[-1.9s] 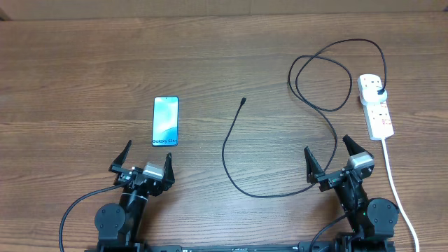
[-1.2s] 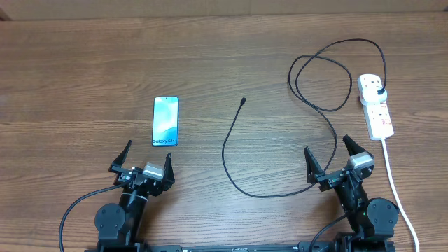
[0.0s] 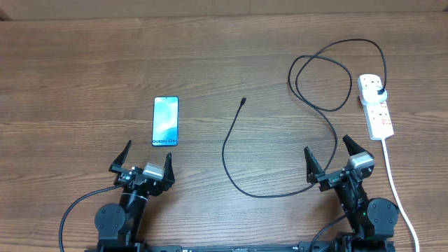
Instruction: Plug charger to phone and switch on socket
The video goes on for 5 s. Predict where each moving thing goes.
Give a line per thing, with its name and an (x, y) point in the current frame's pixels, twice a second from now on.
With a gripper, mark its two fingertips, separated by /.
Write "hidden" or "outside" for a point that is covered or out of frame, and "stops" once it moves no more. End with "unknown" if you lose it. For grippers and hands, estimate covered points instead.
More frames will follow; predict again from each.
robot's left gripper: (132, 142)/(168, 154) (132, 142)/(168, 154) (135, 142)/(171, 155) (135, 142)/(172, 155) (132, 140)/(170, 153) (130, 139)/(169, 152) (129, 115)/(169, 131) (131, 83)/(168, 99) (141, 93)/(174, 104) (132, 86)/(168, 87) (139, 107)/(170, 102)

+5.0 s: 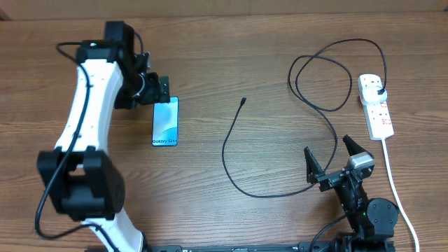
robot's left gripper: (139, 107)/(170, 102) (151, 117)/(180, 115) (148, 116)/(177, 116) (148, 122)/(177, 121) (152, 125)/(180, 123) (154, 122)/(182, 121) stops

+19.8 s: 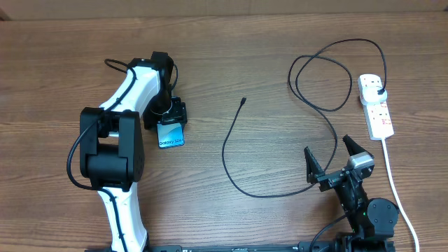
blue-screen smartphone: (169, 122) (172, 111) (175, 99) (189, 97) (196, 101) (200, 102) (208, 97) (211, 97) (215, 96) stops
robot's left gripper: (160, 131)/(182, 127) (160, 133)/(180, 129) (164, 106)/(185, 101) (187, 105)/(205, 93) (193, 110)/(209, 94) (198, 111)/(213, 93) (208, 108)/(219, 87) (212, 107)/(221, 84) stops

